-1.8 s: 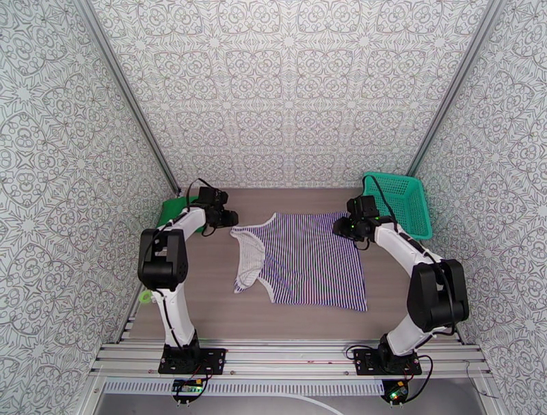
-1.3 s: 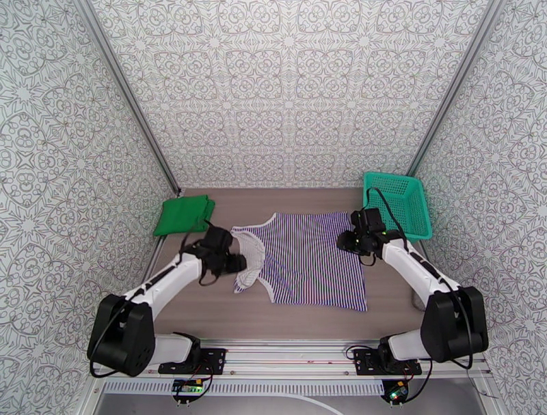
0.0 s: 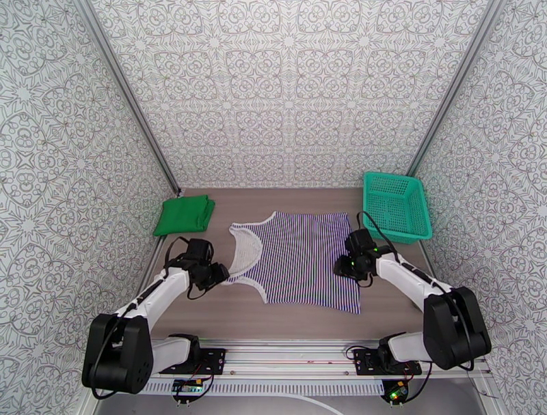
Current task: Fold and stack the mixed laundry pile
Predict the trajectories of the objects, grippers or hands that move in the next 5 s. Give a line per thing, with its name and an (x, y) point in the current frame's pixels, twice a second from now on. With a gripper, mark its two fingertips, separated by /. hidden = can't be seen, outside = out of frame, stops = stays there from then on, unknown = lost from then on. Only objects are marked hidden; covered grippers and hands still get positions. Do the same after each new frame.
purple and white striped tank top: (298, 260) (298, 260) (297, 260) (297, 261) (297, 261) (293, 259) (290, 252) stops
left gripper: (228, 278)/(227, 280) (237, 275)/(233, 281) (227, 278)/(225, 280) (229, 252)/(226, 258) (246, 234)/(243, 240) (250, 224)/(248, 228) (244, 218)/(243, 220) (246, 225)/(244, 229) (250, 242)/(248, 249) (253, 266)/(250, 274) (256, 288)/(252, 295)
right gripper: (334, 270)/(337, 276) (341, 288)/(344, 294) (344, 294)/(346, 298) (343, 276)/(346, 282) (334, 239)/(337, 245) (327, 217)/(329, 220) (325, 207)/(326, 209) (330, 217)/(332, 220) (340, 237)/(343, 244) (344, 266)/(349, 276) (345, 291)/(353, 303)

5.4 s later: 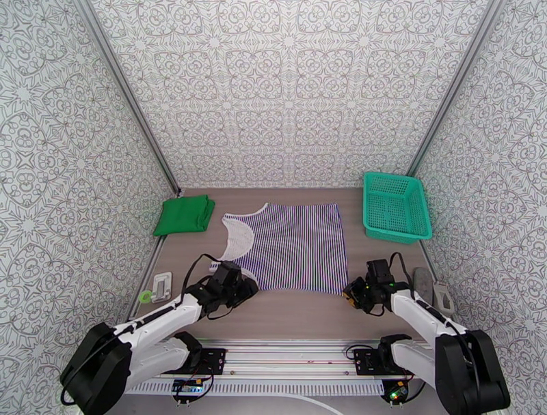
left gripper: (258, 287)/(253, 295) (262, 285)/(256, 293) (266, 283)/(262, 289) (264, 286)/(262, 288) (266, 287)/(264, 288) (267, 284)/(266, 285) (267, 274)/(266, 276) (266, 261)/(264, 262) (266, 254)/(264, 256) (266, 250)/(264, 252) (268, 248)/(266, 252)
right gripper: (344, 292)/(351, 303) (345, 290)/(351, 301) (345, 290)/(351, 299) (345, 289)/(350, 296) (346, 289)/(349, 294) (346, 287)/(349, 291) (346, 279)/(349, 282) (345, 262)/(348, 266) (341, 248)/(344, 252) (338, 245)/(341, 250) (336, 244)/(340, 250)

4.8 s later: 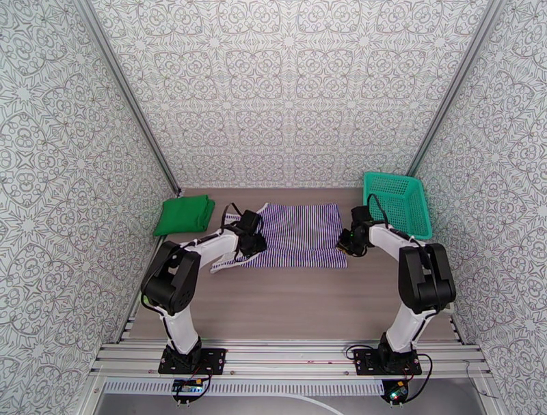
left gripper: (266, 248)/(263, 251) (272, 248)/(270, 252) (279, 248)/(276, 254) (278, 250)/(275, 255) (267, 249)/(264, 255) (254, 248)/(250, 254) (240, 247)/(236, 254) (237, 247)/(234, 252) (226, 245)/(222, 251) (233, 241)/(230, 247) (255, 237)/(253, 240)

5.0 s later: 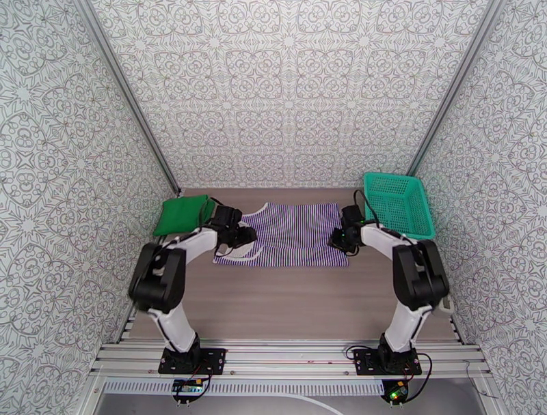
purple and white striped tank top: (286, 237) (286, 248) (285, 258) stops
left gripper: (255, 237)/(253, 240) (252, 255)/(249, 259) (250, 259)/(248, 263) (258, 223)/(256, 228) (270, 222)/(268, 227) (272, 223)/(269, 227) (269, 225)/(267, 227) (266, 227)/(264, 229) (264, 229)/(262, 231) stops
right gripper: (329, 243)/(332, 247) (333, 256)/(335, 260) (337, 255)/(339, 259) (332, 223)/(336, 228) (332, 221)/(336, 226) (332, 222)/(335, 226) stops

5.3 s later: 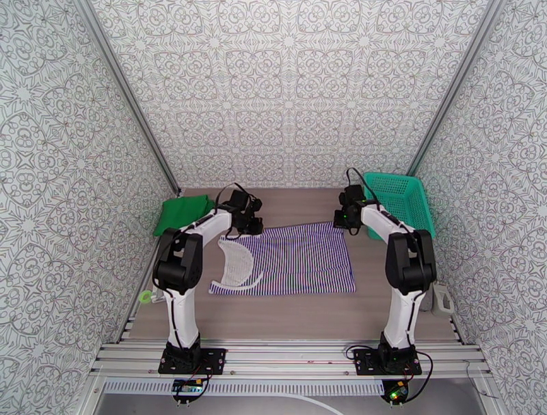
left gripper: (261, 232)/(259, 234) (261, 243)/(259, 245) (261, 254)/(260, 256) (263, 257)/(260, 261) (253, 250)/(250, 256) (241, 242)/(237, 248) (229, 233)/(224, 240) (224, 237)/(220, 241) (219, 245)/(217, 248) (216, 251)/(214, 254) (218, 238)/(213, 245)
right gripper: (334, 225)/(336, 227) (336, 238)/(337, 240) (337, 250)/(339, 252) (338, 251)/(341, 254) (338, 251)/(341, 255) (337, 252)/(341, 256) (337, 253)/(340, 257) (336, 253)/(340, 257) (336, 253)/(339, 257) (335, 253)/(339, 257) (332, 252)/(335, 257)

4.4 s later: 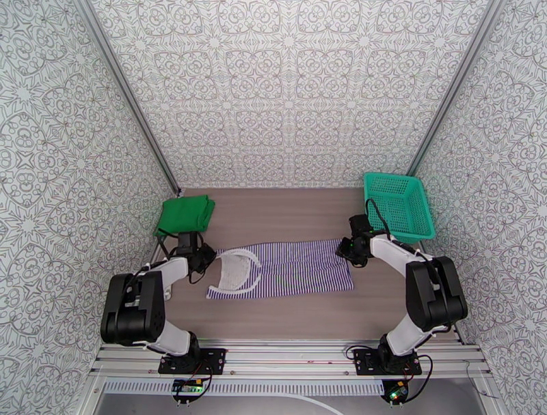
left gripper: (215, 254)/(214, 256) (217, 241)/(213, 247) (225, 248)/(221, 254) (221, 248)/(217, 254) (225, 243)/(221, 250) (230, 248)/(225, 255) (234, 256)/(229, 263) (238, 264)/(232, 271) (238, 265)/(235, 268) (237, 263)/(233, 268) (236, 276)/(232, 283)
right gripper: (336, 253)/(339, 257) (332, 252)/(336, 257) (327, 255)/(330, 259) (330, 251)/(334, 255) (332, 251)/(336, 257) (333, 252)/(336, 257) (333, 252)/(336, 258) (333, 253)/(337, 258) (335, 250)/(338, 255) (336, 254)/(339, 260) (326, 248)/(329, 253)

